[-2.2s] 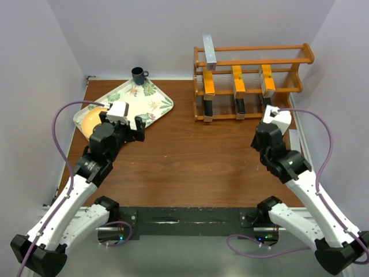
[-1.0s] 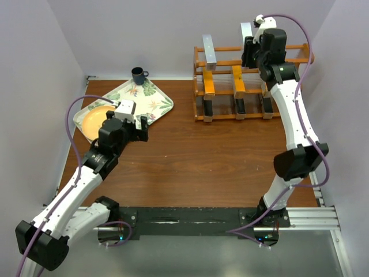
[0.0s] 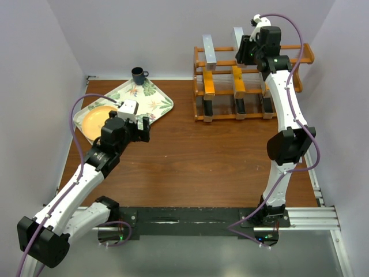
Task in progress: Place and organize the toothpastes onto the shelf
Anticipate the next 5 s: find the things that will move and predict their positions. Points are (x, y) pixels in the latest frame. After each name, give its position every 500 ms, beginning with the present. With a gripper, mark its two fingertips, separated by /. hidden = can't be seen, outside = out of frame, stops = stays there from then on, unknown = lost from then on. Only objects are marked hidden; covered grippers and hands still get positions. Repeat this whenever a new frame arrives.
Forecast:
silver toothpaste box: (296, 146) (296, 146) (296, 146) (296, 146) (296, 146) hidden hidden (294, 145) (290, 146) (282, 149) (281, 151)
robot's right gripper: (238, 56)/(246, 56) (238, 56)/(246, 56) (235, 57)/(244, 57) (232, 57)/(250, 57) (249, 67)/(272, 70) (261, 123)/(282, 131) (285, 140)/(301, 154) (284, 139)/(301, 149) (275, 138)/(292, 149) (267, 145)/(284, 155) (272, 144)/(288, 156)

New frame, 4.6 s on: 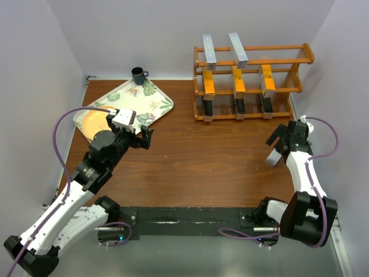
silver toothpaste box: (281, 151) (281, 152) (280, 152) (253, 146) (225, 144) (208, 152) (198, 157) (194, 157) (191, 155) stops
robot's left gripper: (131, 121)/(152, 128) (131, 121)/(152, 128) (131, 121)/(152, 128) (135, 122)/(155, 130) (144, 124)/(162, 133) (172, 132)/(184, 139) (180, 137)/(189, 143) (183, 132)/(189, 138) (186, 135)/(191, 138) stops
robot's right gripper: (272, 143)/(289, 155) (274, 144)/(289, 155) (279, 147)/(285, 153) (259, 140)/(266, 145) (217, 139)/(223, 140) (198, 153)/(202, 151) (192, 153)/(194, 151) (188, 154)/(190, 152) (186, 151)/(187, 149) (185, 151)/(185, 150) (186, 156)/(191, 152)

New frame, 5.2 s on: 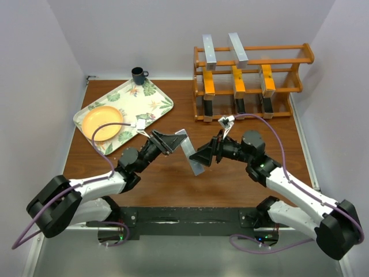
silver toothpaste box: (190, 152) (185, 146) (184, 146) (182, 146) (188, 137) (217, 99) (254, 49) (268, 40) (270, 45) (267, 47) (267, 47)
robot's left gripper: (183, 135)/(186, 134) (174, 133)/(177, 130) (173, 134)/(174, 129) (171, 136)/(172, 131) (161, 132)/(166, 125) (131, 117)/(152, 115) (123, 126)/(146, 129) (118, 126)/(141, 130) (115, 126)/(139, 128) stops
robot's right gripper: (190, 157)/(197, 150) (190, 165)/(201, 153) (184, 167)/(194, 155) (186, 161)/(192, 155) (192, 156)/(198, 151) (224, 117)/(233, 114) (252, 70)/(263, 69) (263, 57)/(272, 57) (267, 60)/(275, 60) (264, 58)/(272, 58) (264, 59)/(272, 59)

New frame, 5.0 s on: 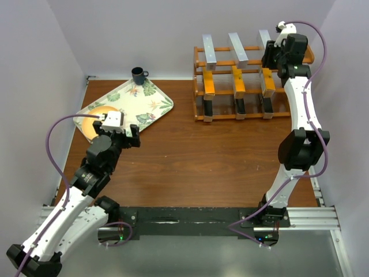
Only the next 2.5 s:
robot's left gripper: (115, 124)/(138, 127) (115, 124)/(138, 126) (111, 123)/(135, 125) (102, 125)/(126, 126) (92, 131)/(116, 130) (86, 134)/(109, 130)
robot's right gripper: (264, 59)/(272, 59) (261, 58)/(276, 58) (268, 59)/(291, 60) (281, 106)/(307, 110) (269, 136)/(294, 139) (270, 137)/(294, 140)

